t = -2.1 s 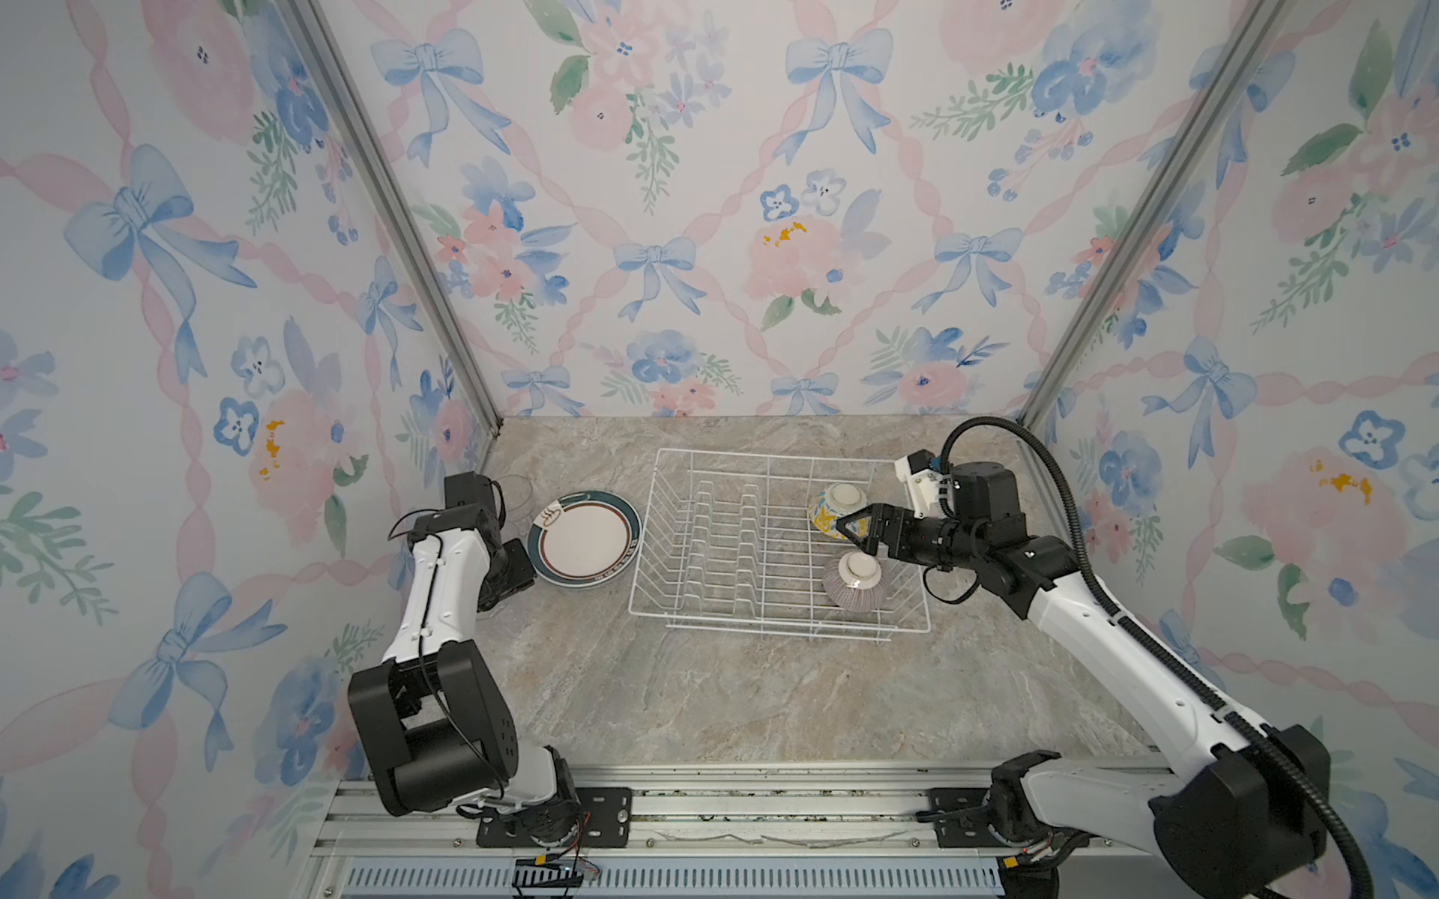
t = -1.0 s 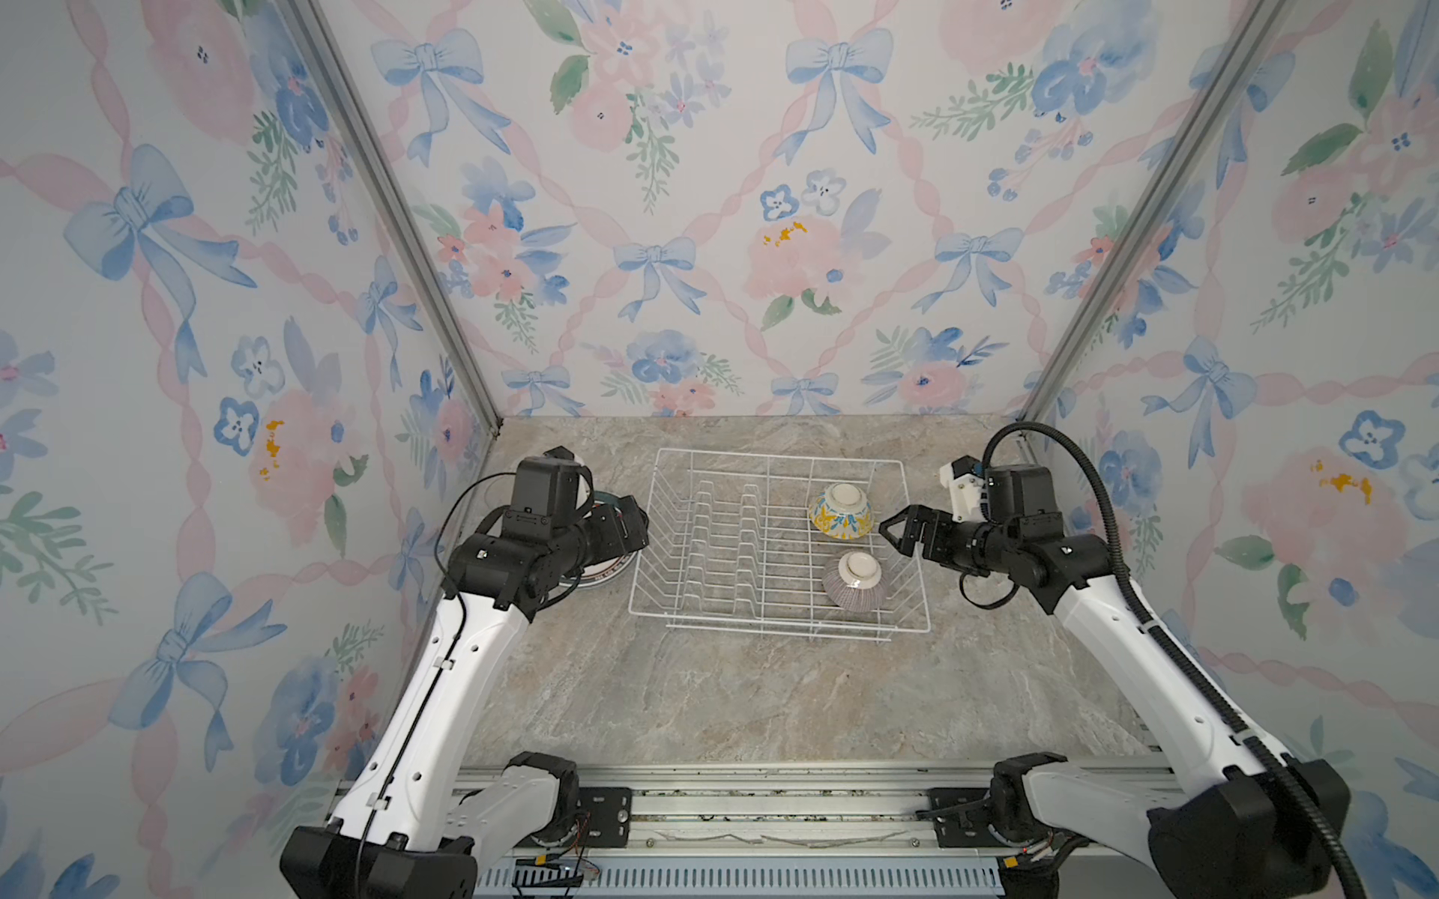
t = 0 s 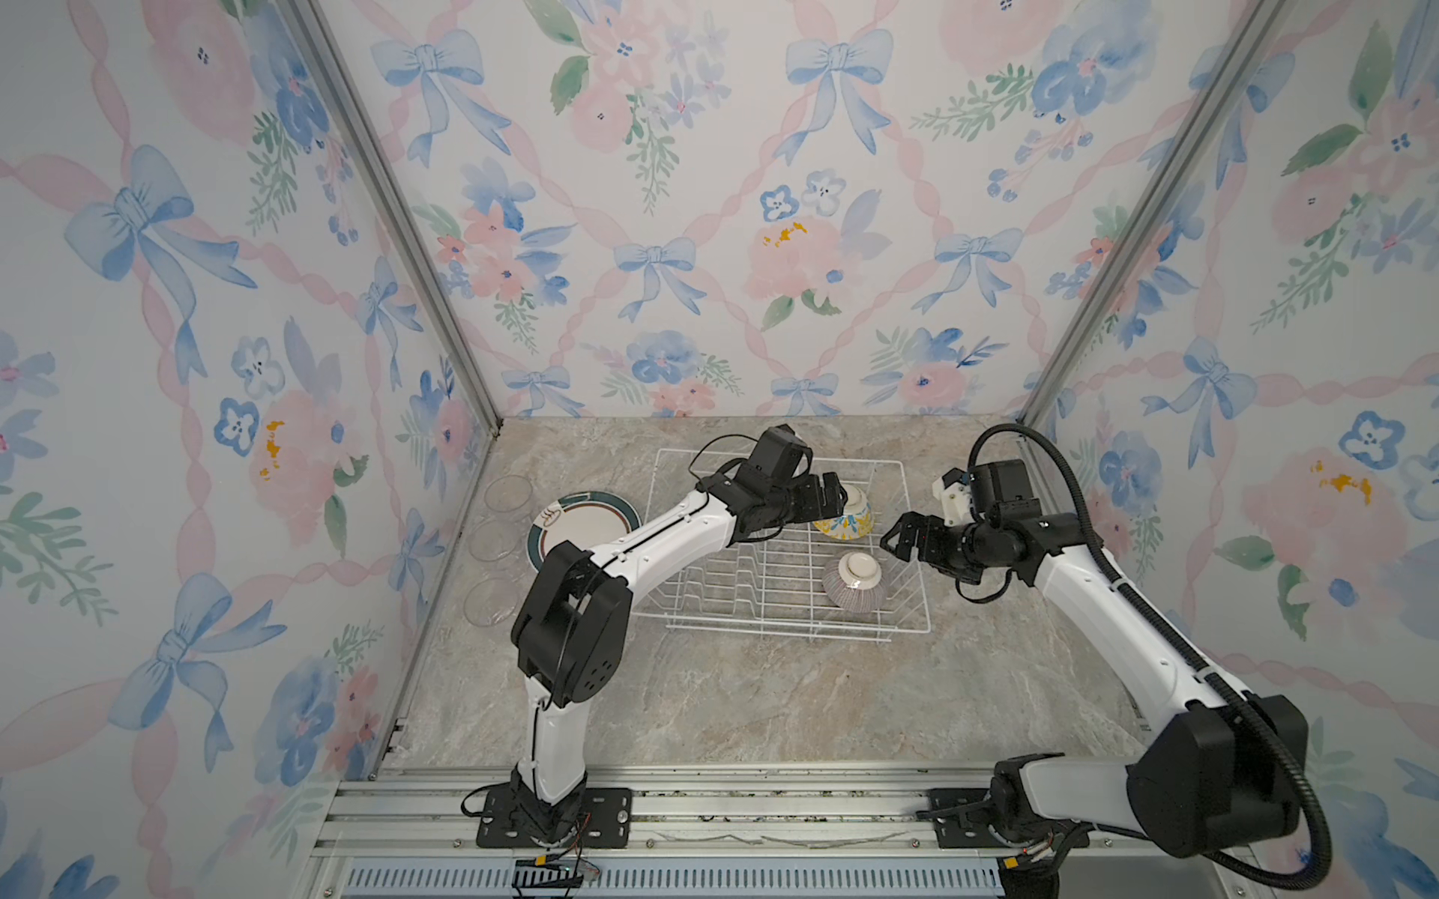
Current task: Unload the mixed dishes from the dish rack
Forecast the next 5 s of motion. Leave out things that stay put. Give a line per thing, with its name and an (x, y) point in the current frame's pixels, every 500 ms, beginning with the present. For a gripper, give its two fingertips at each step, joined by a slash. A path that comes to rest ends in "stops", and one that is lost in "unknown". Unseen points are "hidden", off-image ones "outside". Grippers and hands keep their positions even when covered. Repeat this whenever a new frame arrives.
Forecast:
yellow and blue patterned bowl: (841, 512) (844, 512) (846, 514) (848, 517) (848, 517) (850, 519) (851, 520) (853, 524) (857, 528) stops
robot's left gripper: (794, 506)/(845, 496) (802, 501)/(844, 486) (809, 507)/(849, 490) (815, 504)/(855, 487) (813, 506)/(854, 493) (816, 512)/(858, 500) (820, 514)/(860, 499) (834, 526)/(867, 506) (842, 530)/(864, 514) (856, 523)/(874, 511) (870, 520)/(886, 510)

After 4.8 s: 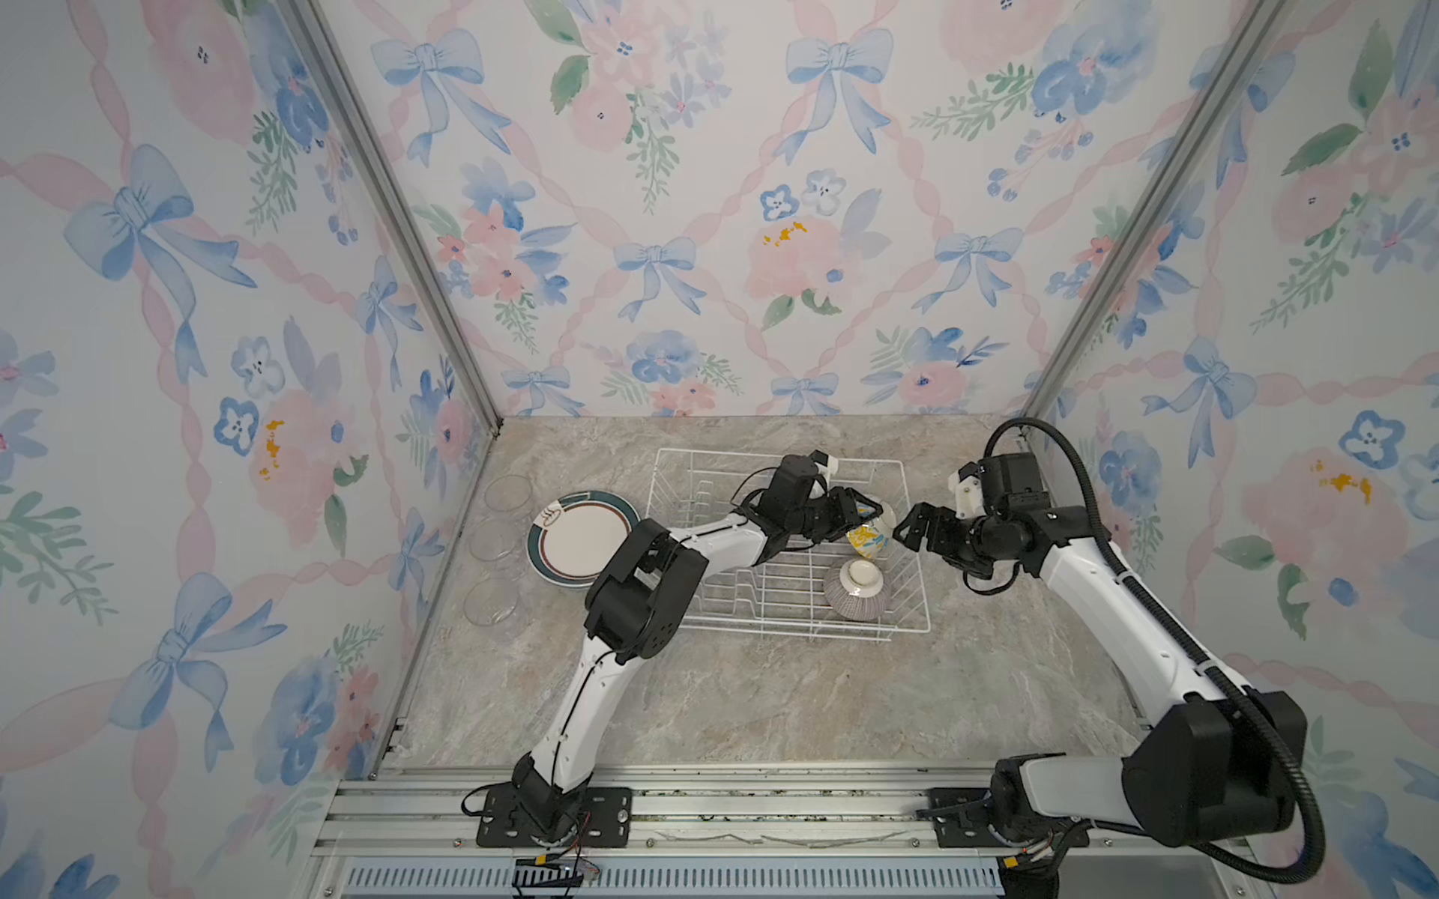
yellow and blue patterned bowl: (866, 528) (867, 526) (863, 519) (852, 517) (848, 516) (848, 515) (848, 515) (848, 515) (848, 515) (849, 515) (813, 512)
robot's left gripper: (867, 520)/(883, 510) (872, 516)/(887, 507) (882, 509)/(891, 503) (854, 512)/(874, 507) (830, 501)/(851, 499) (816, 517)/(836, 517) (811, 503)/(836, 505) (807, 516)/(828, 517) (808, 509)/(822, 510) (822, 510)/(825, 510) (809, 495)/(812, 495)
robot's right gripper: (895, 534)/(944, 554) (897, 535)/(945, 555) (897, 537)/(945, 558) (898, 537)/(947, 558) (899, 539)/(947, 560) (902, 542)/(950, 563) (902, 545)/(950, 566) (908, 544)/(957, 565) (915, 546)/(964, 567) stops

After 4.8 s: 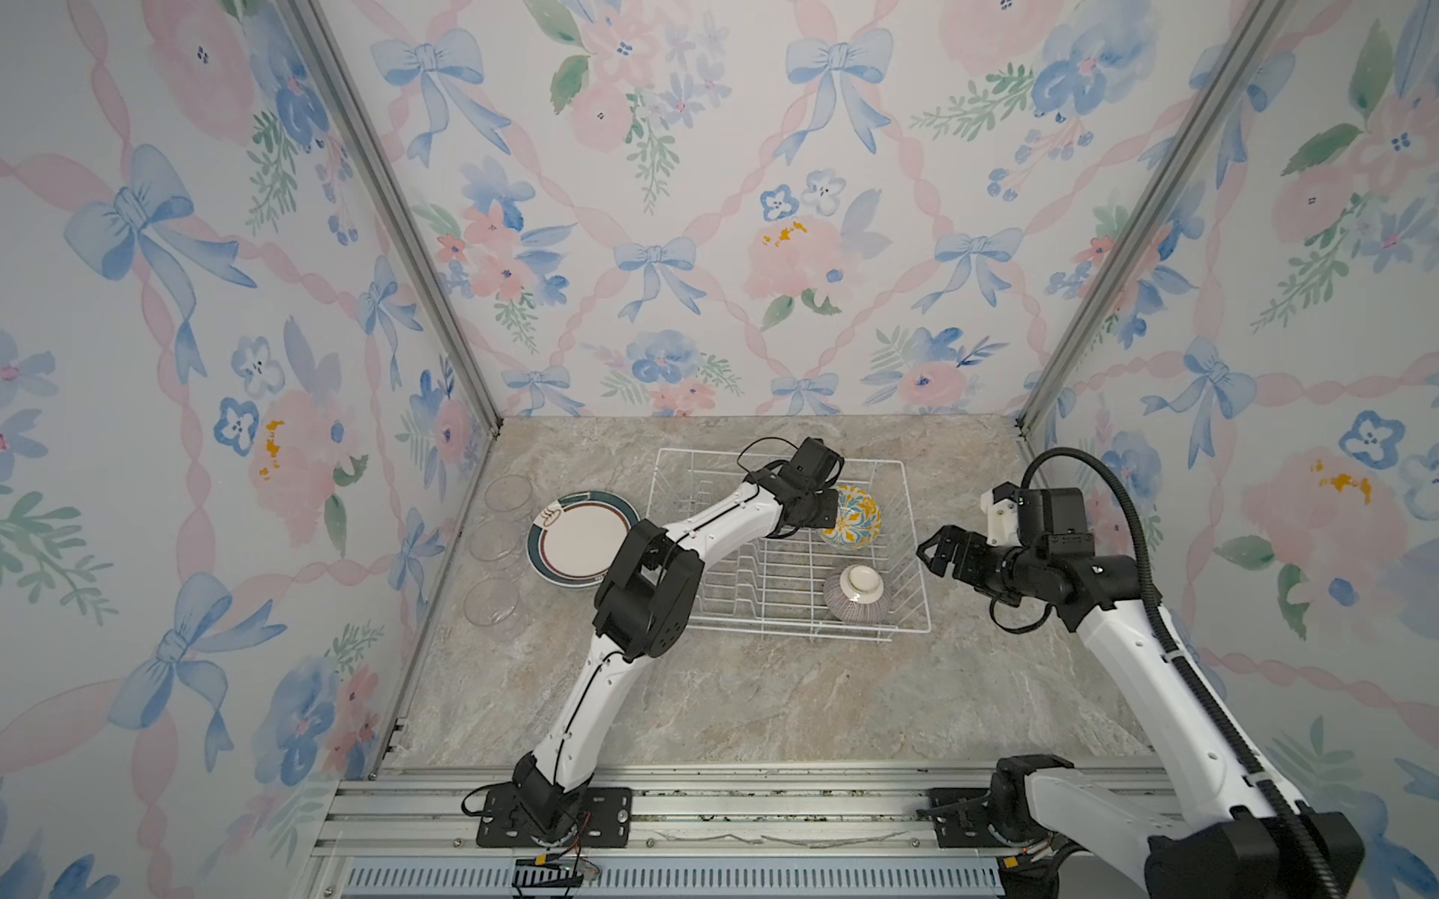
yellow and blue patterned bowl: (850, 515) (757, 509) (664, 503) (623, 478) (619, 446) (626, 445) (632, 454) (632, 455) (632, 456) hidden hidden
robot's left gripper: (820, 509)/(823, 510) (773, 443)/(776, 443) (639, 502)/(642, 501) (588, 509)/(591, 508) (593, 461)/(595, 459) (605, 462)/(607, 460) (610, 470)/(613, 469) (598, 473)/(628, 452) (602, 453)/(645, 425) (641, 474)/(693, 455) (682, 497)/(738, 487)
robot's right gripper: (920, 551)/(969, 572) (919, 554)/(968, 575) (911, 546)/(958, 567) (903, 541)/(948, 561) (905, 541)/(950, 561) (908, 541)/(954, 562) (909, 543)/(955, 564) (909, 544)/(954, 565) (908, 543)/(954, 565) (911, 540)/(956, 561) (894, 545)/(935, 565)

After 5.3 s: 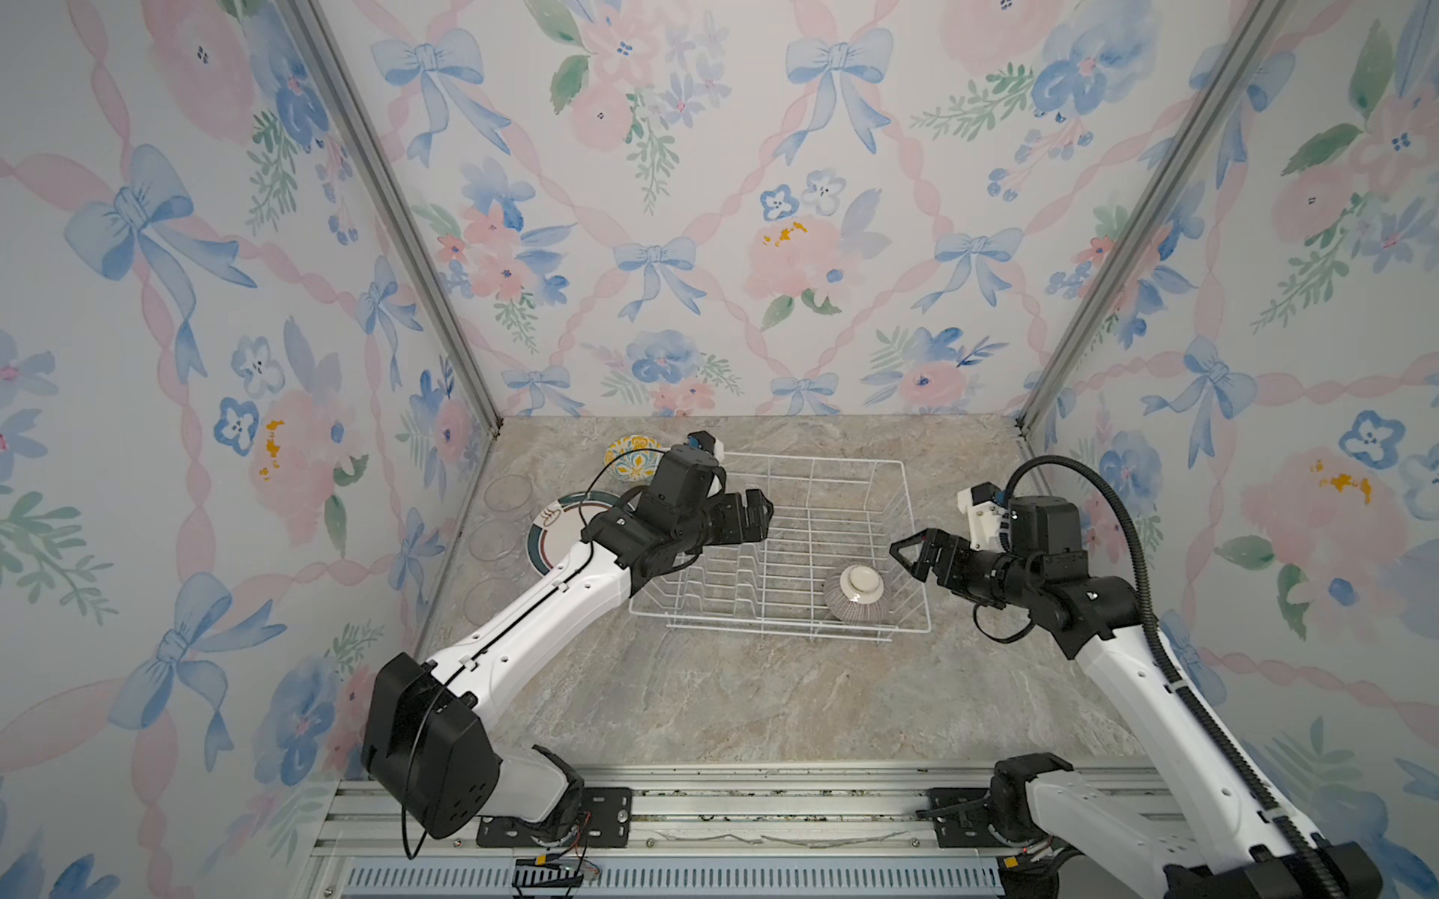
robot's left gripper: (716, 514)/(771, 509) (762, 560)/(812, 557) (797, 579)/(844, 572) (813, 588)/(858, 578) (819, 593)/(865, 585) (825, 593)/(872, 585) (819, 587)/(867, 581) (828, 587)/(876, 580) (829, 590)/(875, 580) (814, 603)/(862, 594) (825, 602)/(871, 593)
robot's right gripper: (891, 549)/(932, 567) (895, 575)/(937, 589) (901, 586)/(944, 601) (905, 594)/(948, 609) (905, 598)/(949, 613) (909, 604)/(954, 620) stops

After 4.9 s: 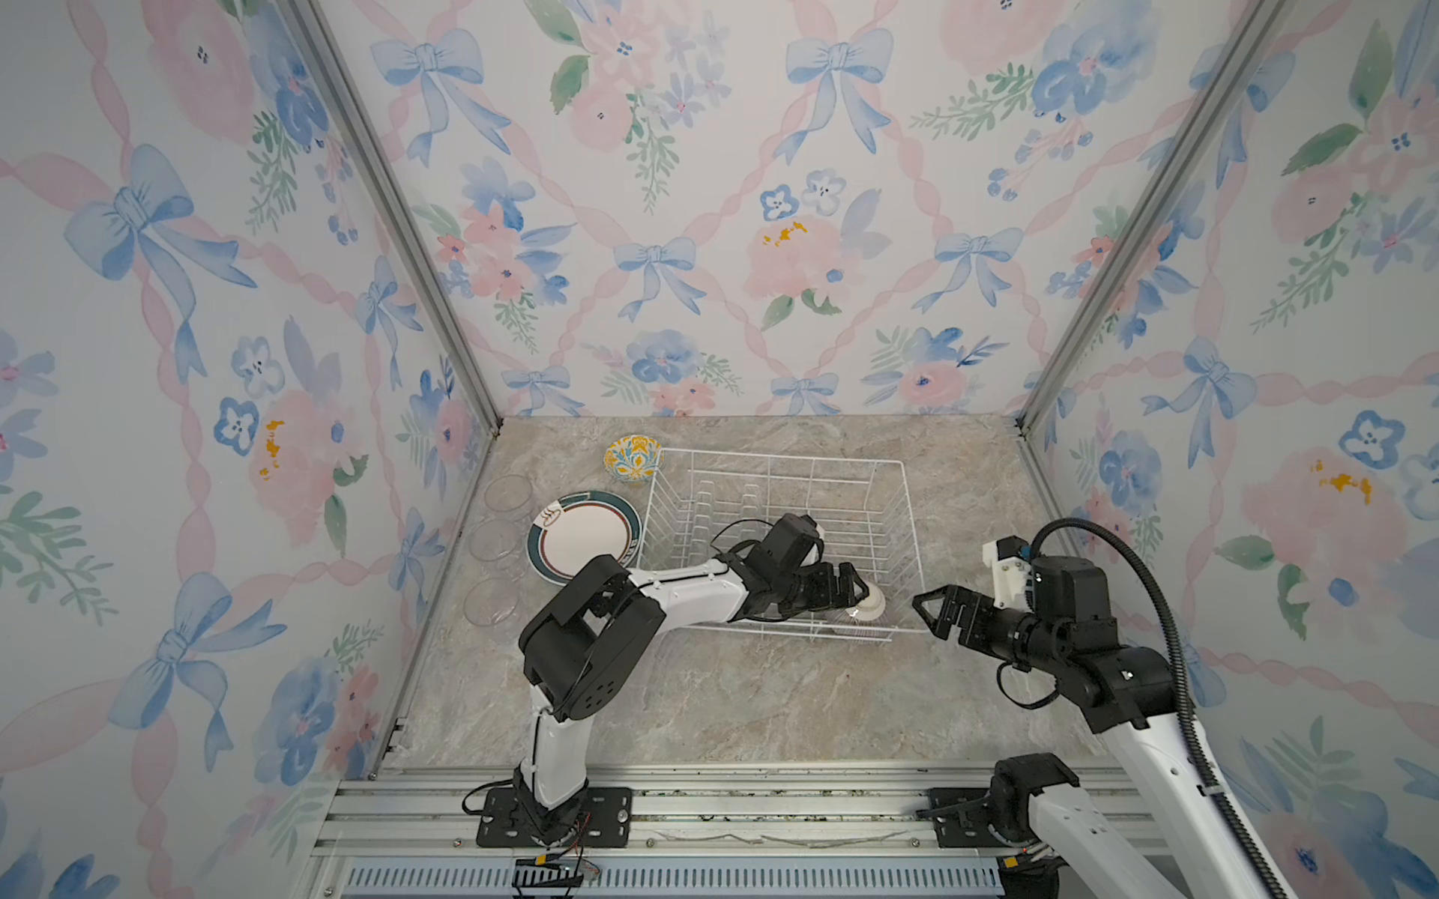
robot's left gripper: (821, 603)/(868, 594) (829, 604)/(870, 590) (827, 610)/(866, 594) (823, 608)/(861, 591) (810, 606)/(855, 591) (821, 616)/(867, 602) (831, 618)/(875, 603) (833, 612)/(874, 598) (845, 603)/(875, 593) (854, 602)/(874, 595) (870, 596)/(883, 591)

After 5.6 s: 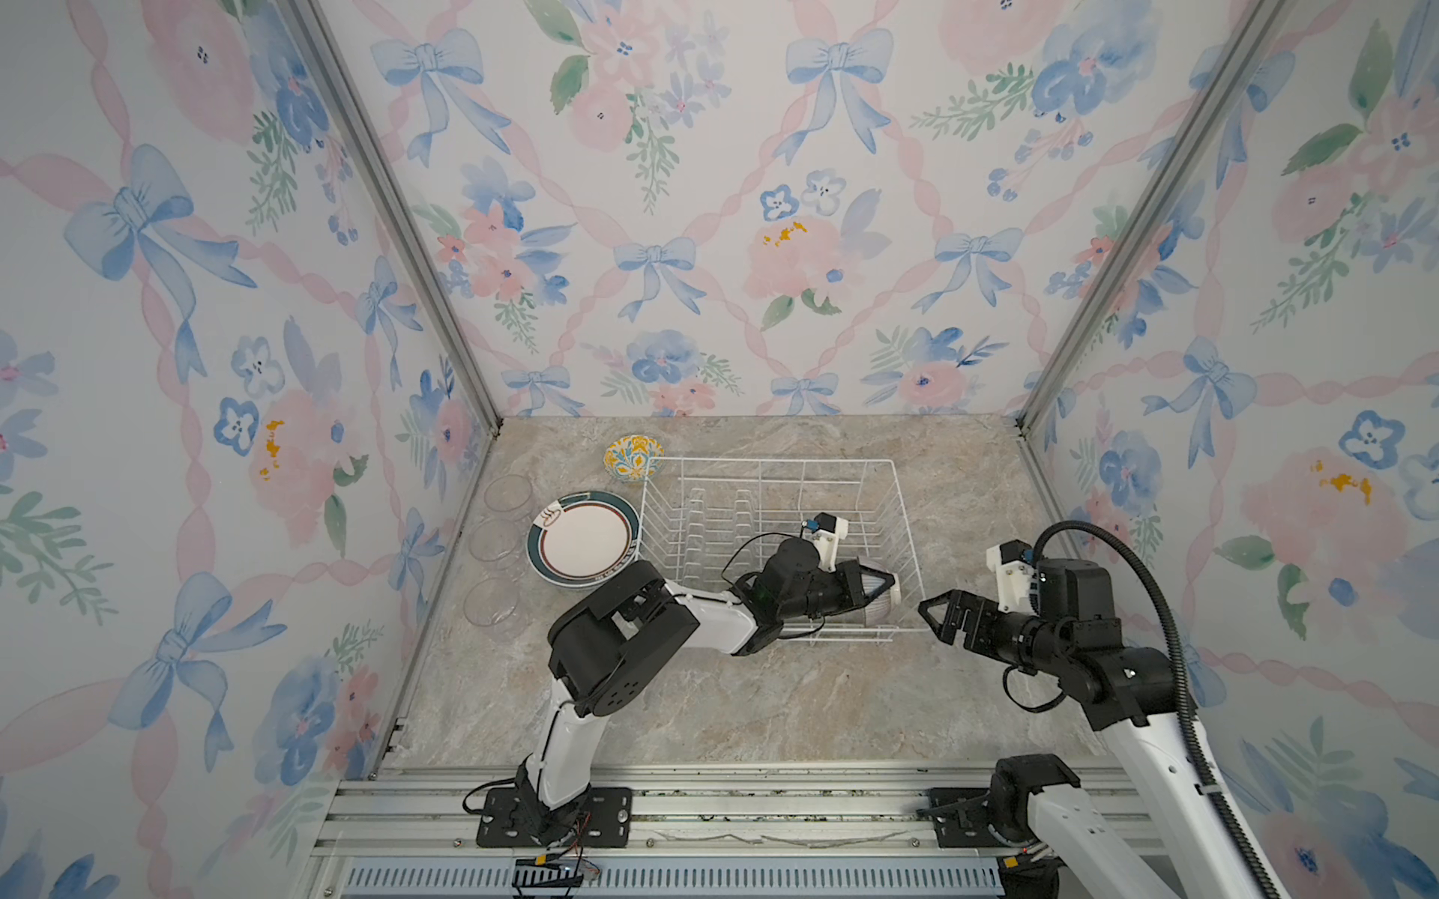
mauve bowl with white foot: (872, 593) (871, 593) (861, 590) (837, 580) hidden hidden hidden hidden hidden hidden hidden
robot's left gripper: (888, 584)/(892, 583) (886, 581)/(890, 580) (878, 581)/(882, 581) (847, 576)/(851, 576) (828, 551)/(833, 551) (760, 507)/(765, 506) (677, 467)/(681, 466) (600, 440)/(603, 438) (579, 441)/(582, 438) (592, 429)/(595, 427) (634, 424)/(638, 422)
robot's right gripper: (921, 607)/(969, 623) (920, 607)/(968, 624) (918, 606)/(965, 622) (919, 596)/(964, 613) (918, 583)/(965, 601) (909, 568)/(956, 585) (902, 567)/(949, 582) stops

